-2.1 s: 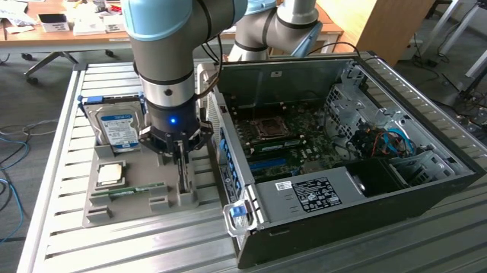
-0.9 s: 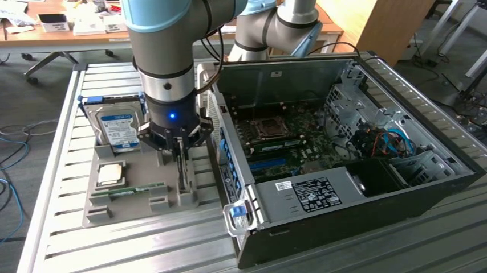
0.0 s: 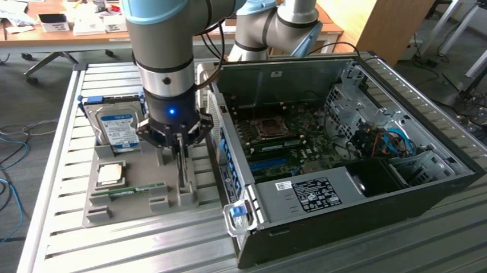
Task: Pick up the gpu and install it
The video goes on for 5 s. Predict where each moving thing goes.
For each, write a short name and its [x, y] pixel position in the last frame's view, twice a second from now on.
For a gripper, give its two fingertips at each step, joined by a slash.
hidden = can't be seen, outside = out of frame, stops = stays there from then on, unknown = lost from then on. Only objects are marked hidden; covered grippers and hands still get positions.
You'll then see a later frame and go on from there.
graphics card: [182, 161] [182, 159] [182, 156] [181, 154] [181, 152] [180, 150] [180, 149] [180, 148] [180, 146] [180, 143] [179, 137]
gripper: [185, 155]/[177, 156] [185, 153]/[176, 154] [185, 151]/[176, 152] [184, 149]/[176, 150] [184, 146]/[175, 147] [184, 143]/[175, 145] [184, 143]/[175, 144] [184, 143]/[175, 144] [184, 141]/[174, 142] [183, 137]/[174, 138] [183, 132]/[173, 133]

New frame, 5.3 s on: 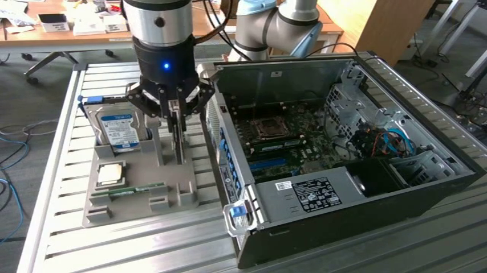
graphics card: [178, 134] [178, 128] [177, 122] [177, 116] [176, 111] [175, 107] [175, 104] [175, 102] [175, 101] stops
gripper: [183, 129]/[173, 130] [182, 123]/[172, 124] [181, 117]/[171, 117] [181, 111]/[170, 112] [180, 107]/[170, 108] [180, 104]/[169, 105] [180, 101]/[169, 102] [179, 98]/[169, 99] stops

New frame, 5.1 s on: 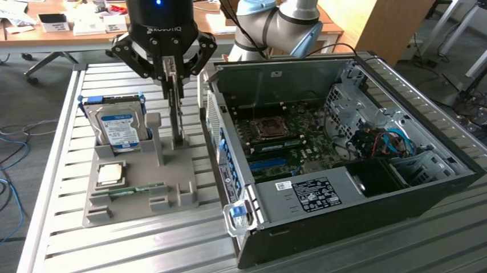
graphics card: [174, 98] [177, 98] [181, 97] [186, 96] [192, 95] [199, 95] [206, 94] [213, 93] [220, 92] [228, 92] [235, 91]
gripper: [179, 96]/[168, 96] [182, 95]/[170, 96] [186, 95]/[175, 96] [191, 94]/[180, 95] [196, 94]/[186, 95] [202, 93]/[192, 94] [209, 93]/[198, 93] [215, 92]/[205, 93] [222, 91]/[212, 92] [229, 91]/[219, 91] [236, 90]/[226, 91]

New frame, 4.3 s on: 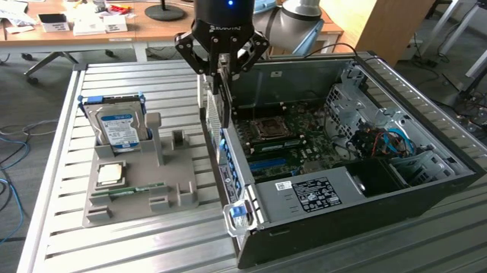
graphics card: [224, 92] [232, 91] [240, 91] [249, 90] [258, 89] [267, 88] [277, 88] [286, 86] [295, 86] [304, 85] [313, 84]
gripper: [226, 91]/[216, 92] [233, 90]/[223, 91] [240, 89]/[231, 90] [249, 89]/[239, 89] [258, 88]/[249, 88] [268, 87]/[258, 87] [277, 86]/[268, 86] [286, 85]/[278, 86] [295, 84]/[286, 85] [304, 83]/[296, 84] [314, 82]/[305, 83]

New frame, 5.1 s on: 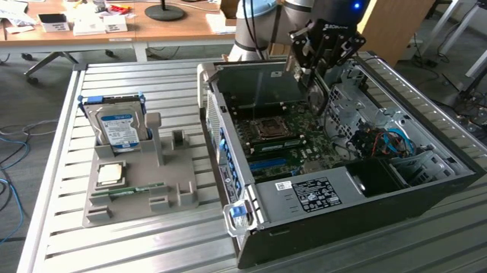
graphics card: [315, 84] [323, 84] [330, 83] [336, 82] [342, 81] [345, 81] [347, 81] [349, 80] [352, 80] stops
gripper: [315, 82]/[307, 83] [323, 81]/[315, 82] [330, 81]/[322, 81] [337, 80]/[329, 81] [343, 79]/[335, 80] [348, 79]/[340, 79] [349, 79]/[341, 79] [350, 79]/[343, 79] [354, 78]/[347, 79] stops

